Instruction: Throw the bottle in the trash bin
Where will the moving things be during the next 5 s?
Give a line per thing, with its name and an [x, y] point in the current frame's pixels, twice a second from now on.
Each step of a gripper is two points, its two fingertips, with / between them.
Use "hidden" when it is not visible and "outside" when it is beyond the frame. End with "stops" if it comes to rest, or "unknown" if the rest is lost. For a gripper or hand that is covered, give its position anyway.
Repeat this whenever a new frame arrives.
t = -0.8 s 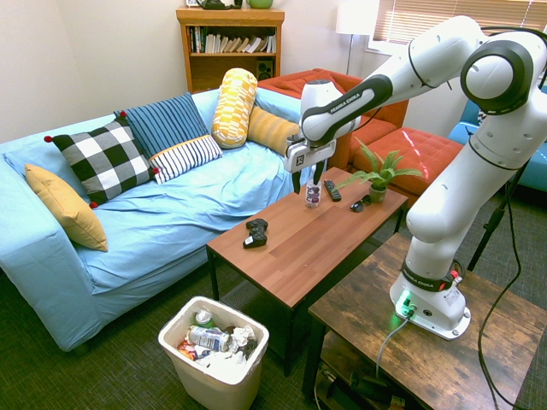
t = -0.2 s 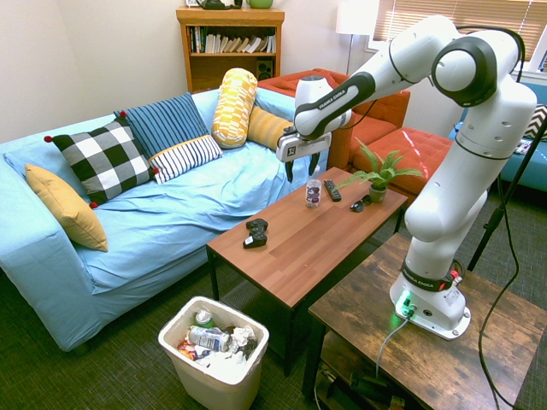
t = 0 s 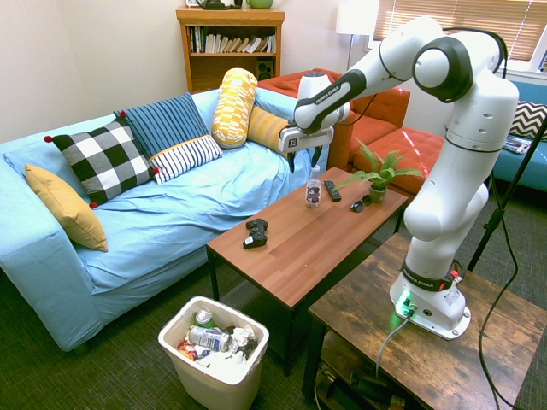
clear plastic bottle: [314, 189] [314, 189] [314, 189] [314, 189] [314, 189] [314, 189] [292, 171] [251, 163] [223, 210] [211, 262] [220, 300]
robot gripper: [292, 172]/[313, 167] [296, 173]/[317, 168] [301, 174]/[322, 170] [304, 175]/[325, 172] [308, 176]/[325, 173] [310, 175]/[321, 174] [290, 157]/[300, 156] [249, 150]/[260, 149] [219, 203]/[230, 198] [206, 261]/[216, 252] [210, 297]/[220, 288]

